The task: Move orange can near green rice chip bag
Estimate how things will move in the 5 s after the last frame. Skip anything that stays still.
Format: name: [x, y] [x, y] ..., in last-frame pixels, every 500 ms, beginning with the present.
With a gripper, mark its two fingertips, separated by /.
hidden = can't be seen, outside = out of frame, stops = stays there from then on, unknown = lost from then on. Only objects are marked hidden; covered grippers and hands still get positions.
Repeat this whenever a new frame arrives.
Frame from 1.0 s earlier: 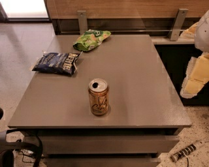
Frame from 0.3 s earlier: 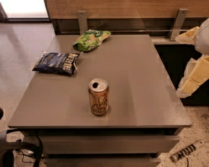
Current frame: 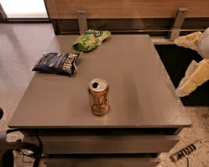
robot gripper: [175, 41]/[177, 94] [160, 46]/[162, 95] [149, 55]/[151, 104] [147, 56]/[148, 104] [141, 59]/[140, 106] [135, 60]/[134, 106] [128, 63]/[127, 110] [121, 67]/[121, 115] [111, 72]/[112, 123] [102, 77]/[103, 124] [96, 83]/[95, 115]

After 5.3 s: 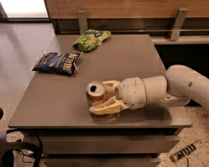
orange soda can: [97, 99] [99, 97] [107, 90] [118, 72] [129, 54] [131, 44] [128, 37] [119, 35] [108, 36] [102, 38] [101, 39]
robot gripper: [92, 88]/[90, 110] [95, 86]/[92, 108] [104, 79]/[100, 98] [115, 63]/[111, 79] [126, 46]/[122, 59] [127, 37]/[124, 48] [124, 31]/[121, 39] [115, 30]/[112, 38] [103, 31]/[100, 39] [98, 32]/[95, 41] [97, 34]/[95, 42]

